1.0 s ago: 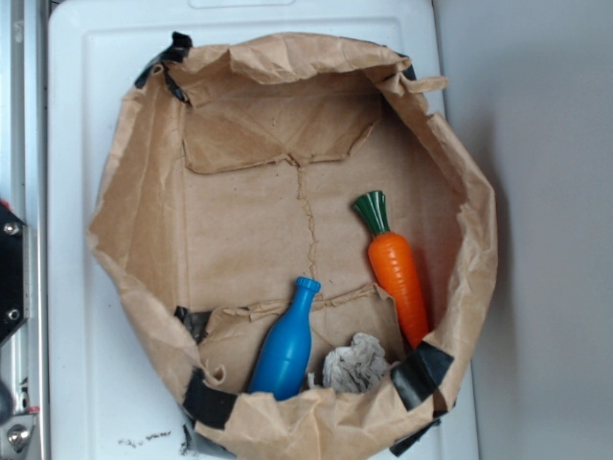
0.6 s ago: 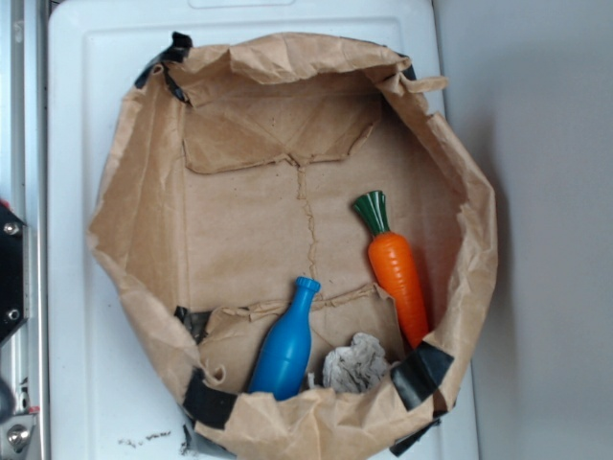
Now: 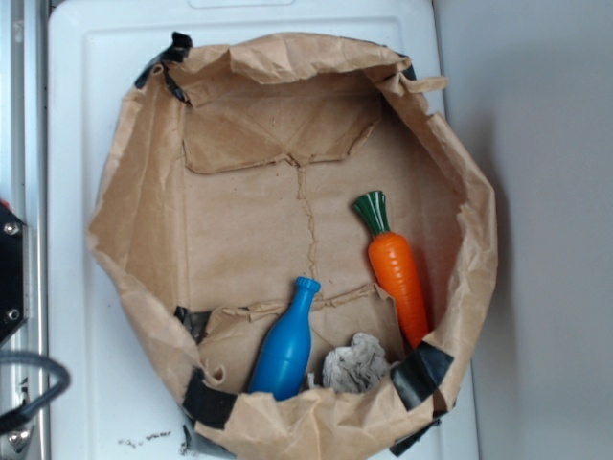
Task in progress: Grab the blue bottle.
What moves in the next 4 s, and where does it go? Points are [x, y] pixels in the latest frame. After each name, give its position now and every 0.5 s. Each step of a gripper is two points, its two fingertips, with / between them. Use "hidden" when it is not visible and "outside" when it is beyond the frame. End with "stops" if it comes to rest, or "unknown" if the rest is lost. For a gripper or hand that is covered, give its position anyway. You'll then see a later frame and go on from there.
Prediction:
crumpled grey paper ball: [355, 365] [355, 365] [355, 365] [355, 365] [355, 365] [355, 365] [355, 365] hidden [374, 349]
black robot gripper: outside outside [125, 192]/[144, 287] [306, 127]/[354, 211] [346, 128]/[409, 200] [310, 155]/[372, 227] [259, 211]/[316, 283] [264, 298]/[321, 364] [267, 325]/[321, 388]

